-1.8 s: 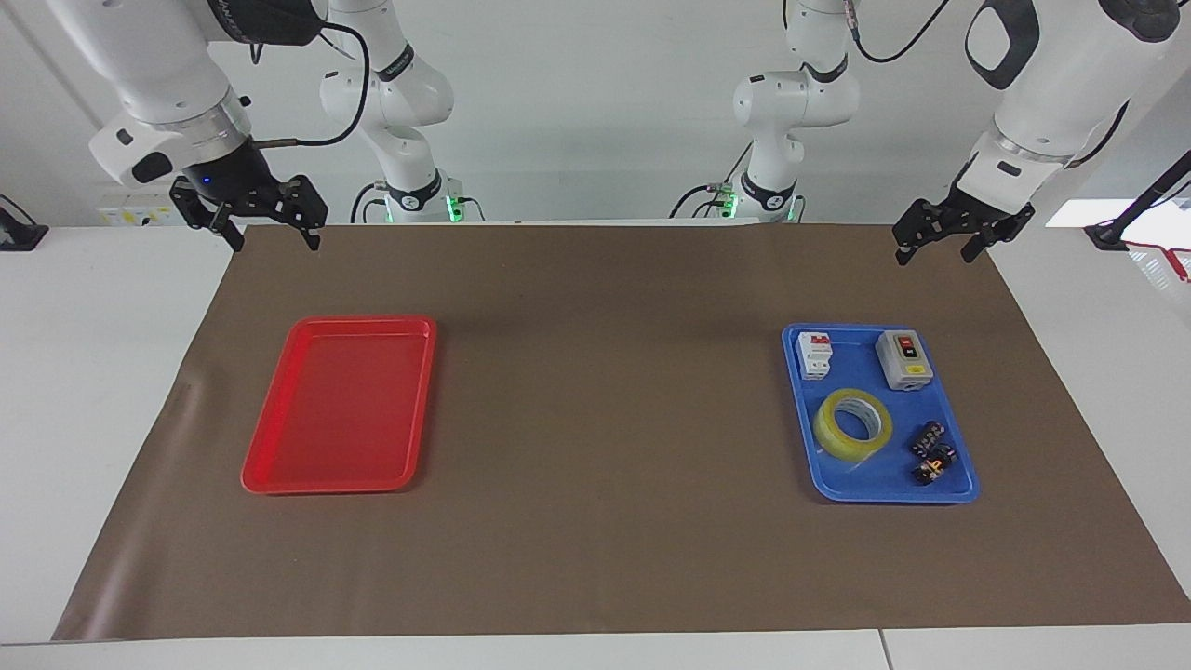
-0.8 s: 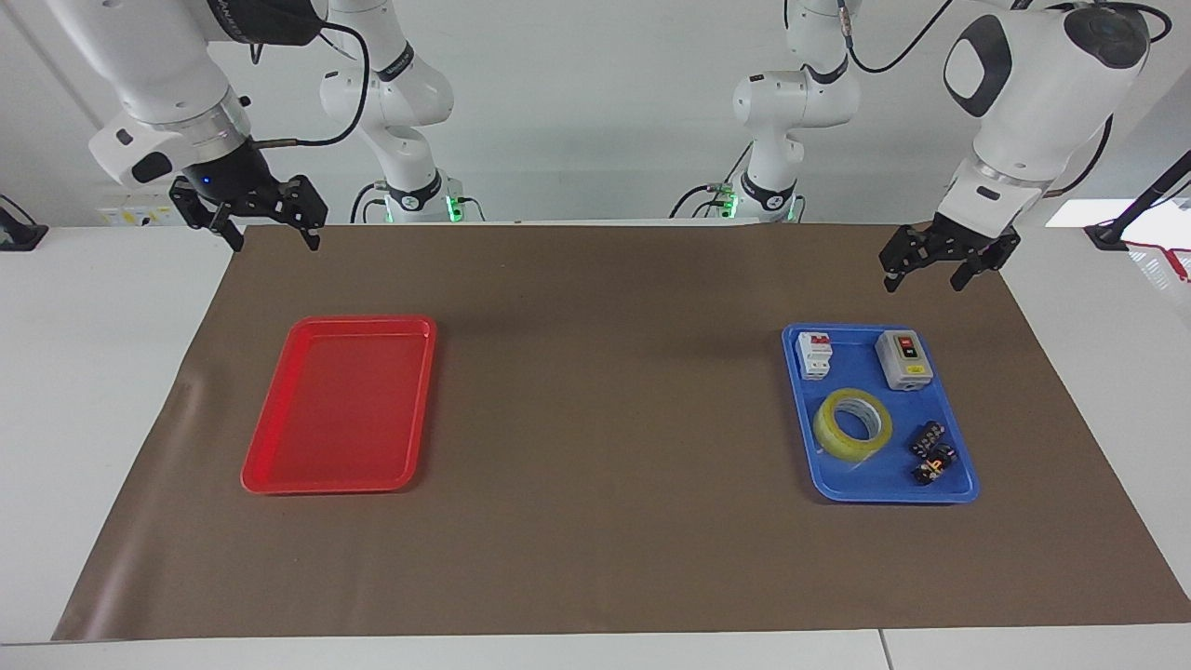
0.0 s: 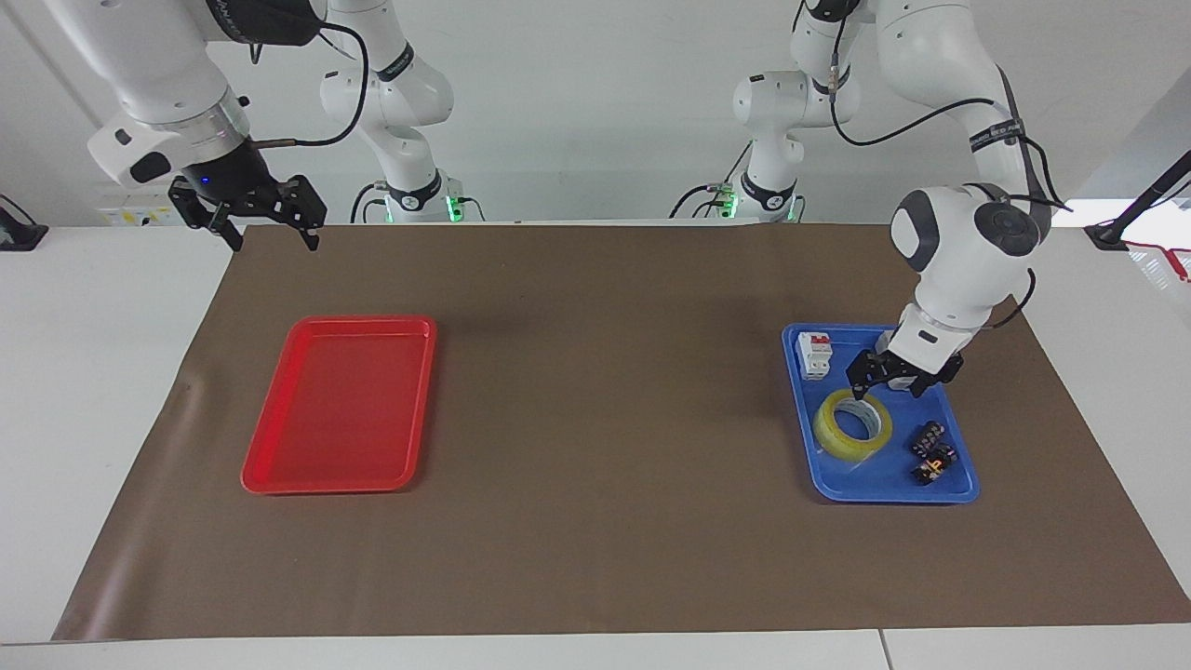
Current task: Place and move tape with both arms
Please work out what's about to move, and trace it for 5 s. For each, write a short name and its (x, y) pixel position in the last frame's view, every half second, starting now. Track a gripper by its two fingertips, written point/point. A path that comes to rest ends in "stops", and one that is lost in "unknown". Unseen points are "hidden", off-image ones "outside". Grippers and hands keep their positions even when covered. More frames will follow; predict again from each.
yellow tape roll: (852, 424) (852, 424) (852, 424) (842, 411) (800, 372) (695, 374) (639, 391) (619, 401) stops
robot's left gripper: (863, 393)/(917, 390) (859, 415)/(909, 411) (861, 421)/(897, 416) (874, 416)/(885, 414) (822, 371)/(834, 369) (698, 369)/(710, 367) (655, 390)/(666, 387) (642, 399)/(653, 397) (630, 399)/(650, 395) (630, 393)/(679, 383) (736, 369)/(788, 355)

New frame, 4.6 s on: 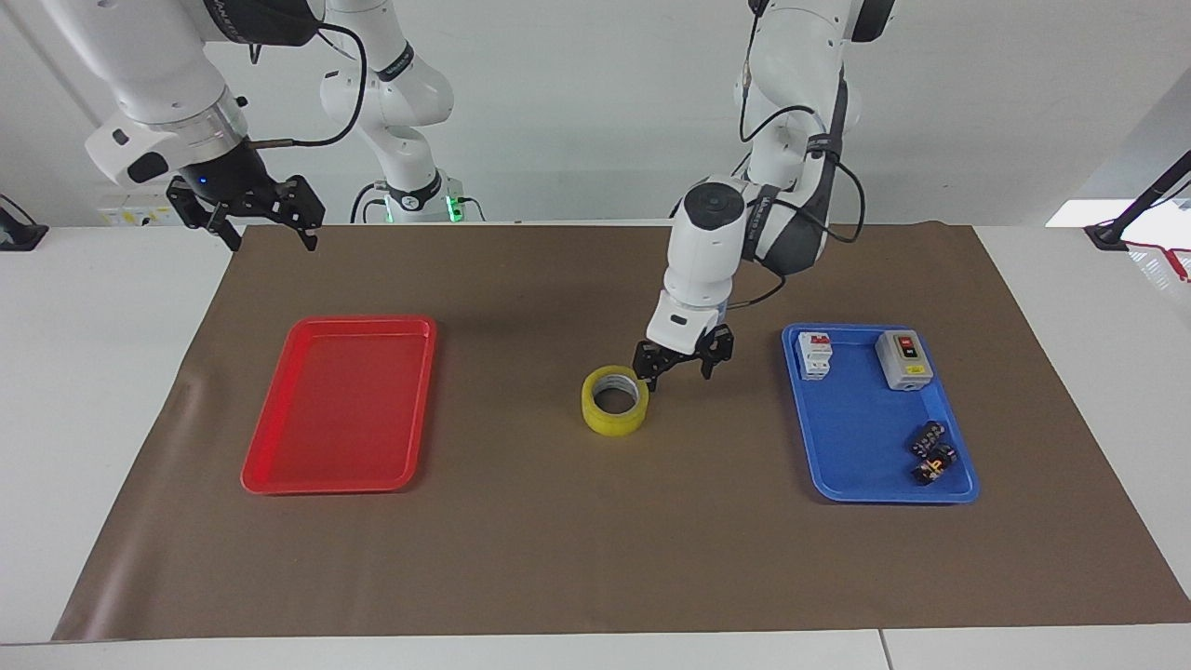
yellow tape roll: (614, 400) (614, 400) (614, 400) (614, 400) (614, 400) (614, 400) (614, 400) (605, 399) (550, 395) (422, 378) (356, 371)
robot's left gripper: (652, 388)/(701, 376) (769, 361)/(822, 349) (866, 316)/(921, 309) (905, 286)/(963, 280) (922, 258)/(983, 253) (934, 242)/(994, 239) stops
robot's right gripper: (237, 245)/(309, 244) (247, 252)/(318, 250) (374, 297)/(442, 285) (515, 365)/(572, 351) (559, 408)/(608, 391) (561, 416)/(609, 399) (573, 420)/(602, 410) (580, 415)/(591, 411) (526, 416)/(539, 412) (386, 395)/(400, 390) (321, 400)/(334, 394)

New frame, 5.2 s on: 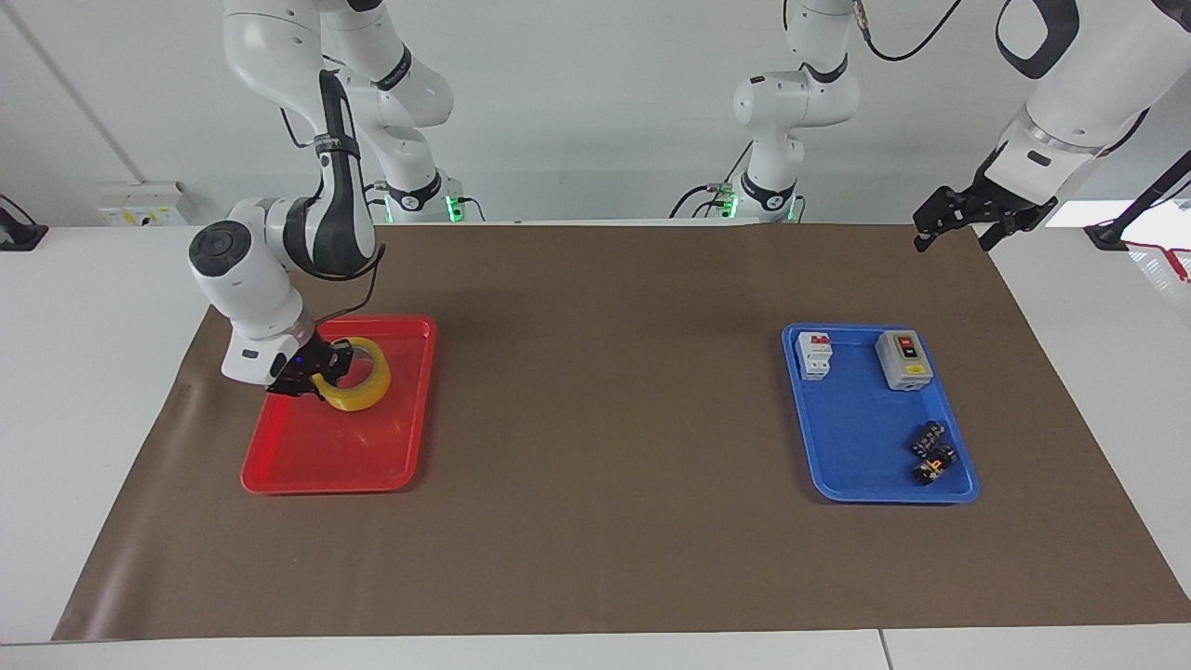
robot's right gripper: (321, 398)/(333, 392) (324, 395)/(336, 389) (310, 400)/(342, 385) (295, 402)/(354, 391) (266, 329)/(331, 330) (233, 247)/(300, 255) (228, 240)/(296, 249) (245, 233)/(316, 239) stops

